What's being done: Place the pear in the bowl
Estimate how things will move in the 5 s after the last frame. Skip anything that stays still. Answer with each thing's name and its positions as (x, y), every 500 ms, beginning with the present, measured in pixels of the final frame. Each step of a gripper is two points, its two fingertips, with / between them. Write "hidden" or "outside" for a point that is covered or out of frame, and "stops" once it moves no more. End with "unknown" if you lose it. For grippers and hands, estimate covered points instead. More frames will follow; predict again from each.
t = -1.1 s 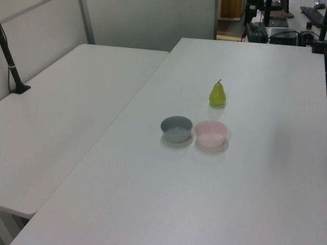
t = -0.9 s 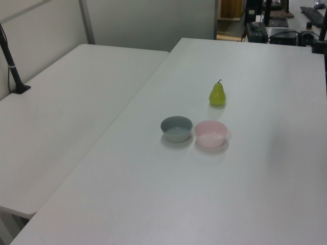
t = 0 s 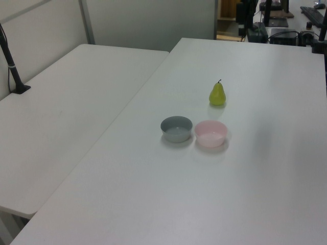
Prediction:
green pear: (218, 95) (218, 95) (218, 95) (218, 95) (218, 95) (219, 95) (220, 92) (222, 69) (216, 77) (213, 102) (213, 118)
gripper: (249, 29)/(242, 36) (247, 33)/(243, 40) (238, 51)/(234, 60) (229, 73)/(226, 83) (226, 83)/(223, 94) (221, 92)/(219, 103) (221, 90)/(219, 100) (224, 66)/(222, 76) (218, 75)/(215, 86) (215, 98)/(214, 112) (215, 113)/(214, 127)

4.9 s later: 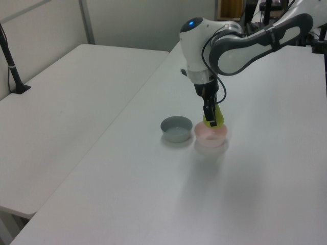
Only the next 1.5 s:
green pear: (214, 116) (206, 129) stops
gripper: (215, 112)/(214, 126) (212, 117)/(210, 133) (211, 110)/(207, 126) (228, 60)/(221, 73)

